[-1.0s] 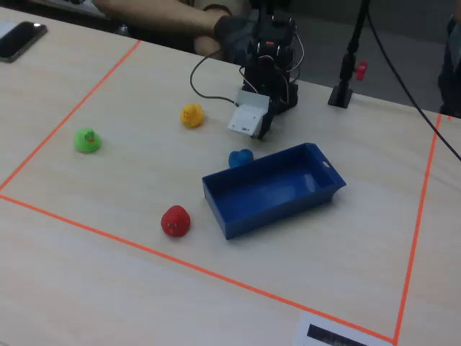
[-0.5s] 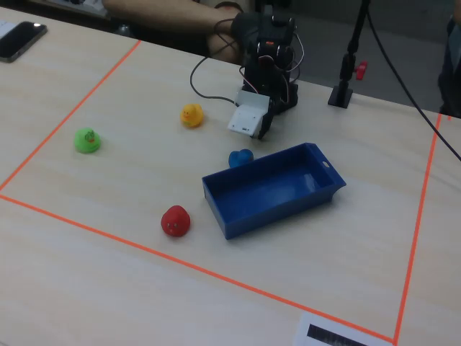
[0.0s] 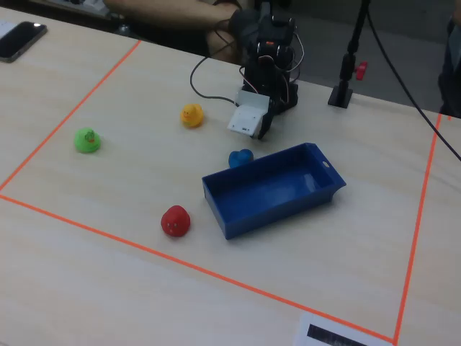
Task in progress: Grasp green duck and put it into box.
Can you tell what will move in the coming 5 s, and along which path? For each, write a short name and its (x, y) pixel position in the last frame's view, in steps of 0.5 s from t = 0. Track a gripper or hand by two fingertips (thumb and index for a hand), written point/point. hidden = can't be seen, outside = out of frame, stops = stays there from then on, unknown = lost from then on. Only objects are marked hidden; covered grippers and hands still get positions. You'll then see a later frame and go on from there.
black robot gripper: (254, 138)/(259, 139) (254, 138)/(259, 139) (254, 138)/(259, 139) (253, 138)/(259, 139) (242, 132)/(249, 134) (183, 94)/(193, 102) (96, 41)/(102, 55) (73, 67)/(76, 84) (80, 92)/(84, 109) (84, 106)/(88, 125) (84, 118)/(88, 137)

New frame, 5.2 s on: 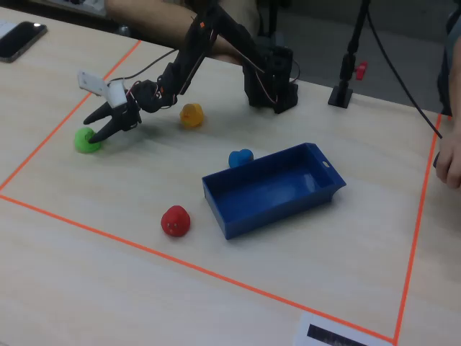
green rubber duck: (87, 141) (87, 141) (94, 137) (157, 130) (254, 122) (285, 157) (285, 183) (290, 190) (286, 190) stops
black robot gripper: (84, 123)/(89, 142) (80, 129)/(84, 146) (86, 128)/(86, 140) (151, 126)/(151, 134) (251, 126)/(254, 130) (280, 162)/(284, 165) (265, 173)/(272, 176) (232, 124)/(237, 125) (239, 134)/(244, 136) (245, 135)/(250, 137) (245, 136)/(251, 138)
hand on the left: outside outside outside outside outside outside (133, 33)/(126, 38) (161, 36)/(153, 45) (202, 24)/(189, 45) (194, 39)/(187, 52) outside
hand on the right: (437, 164)/(442, 180) (430, 169)/(434, 186) outside outside outside outside outside outside outside outside outside

